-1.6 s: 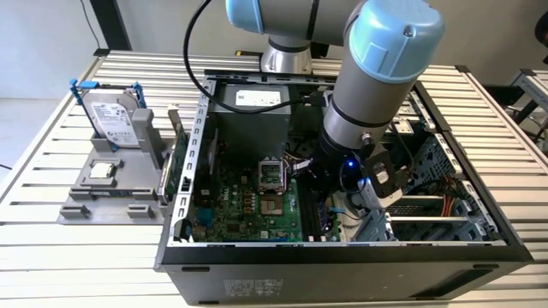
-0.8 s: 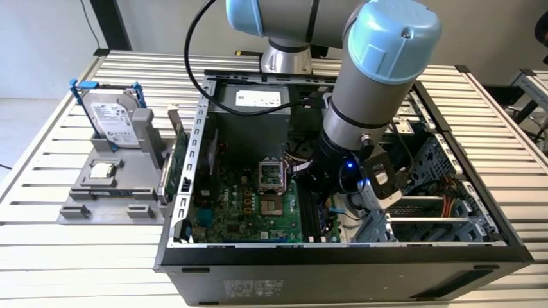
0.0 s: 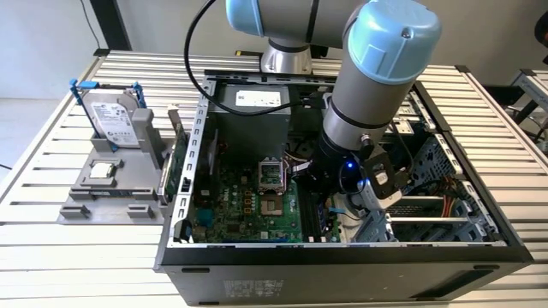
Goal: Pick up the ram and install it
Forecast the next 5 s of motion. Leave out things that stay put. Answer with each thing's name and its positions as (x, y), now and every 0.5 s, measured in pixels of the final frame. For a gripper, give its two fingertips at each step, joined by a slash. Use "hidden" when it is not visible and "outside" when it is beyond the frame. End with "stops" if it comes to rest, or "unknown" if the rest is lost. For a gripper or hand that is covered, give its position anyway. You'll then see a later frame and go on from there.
gripper: (320, 200)/(320, 200) (345, 197)/(298, 196) (346, 195)/(298, 194) (350, 187)/(300, 186) (353, 180)/(302, 178) (357, 173)/(304, 172) (329, 177)/(329, 177) stops

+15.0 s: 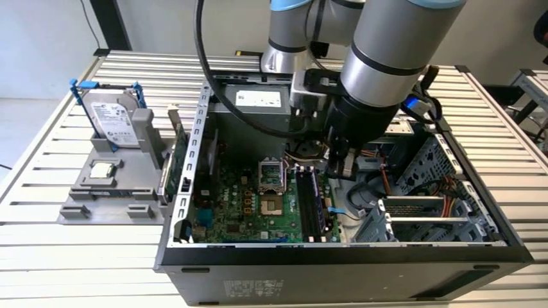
gripper: (330, 174)/(330, 174) (330, 175)/(330, 175) (329, 175)/(329, 175) (329, 175)/(329, 175) (328, 178)/(328, 178) (326, 179)/(326, 179) (324, 181)/(324, 181) (322, 184)/(322, 184) (319, 187)/(319, 187) stops

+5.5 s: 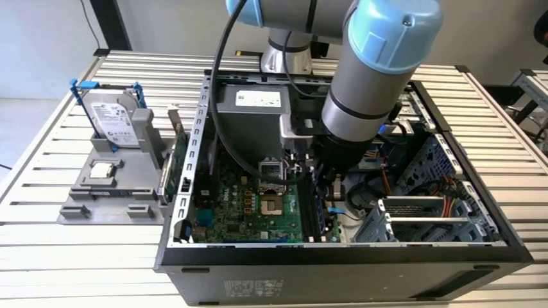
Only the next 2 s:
gripper: (317, 193)/(317, 193) (317, 194)/(317, 194) (319, 187)/(319, 187) (322, 180)/(322, 180) (325, 172)/(325, 172)

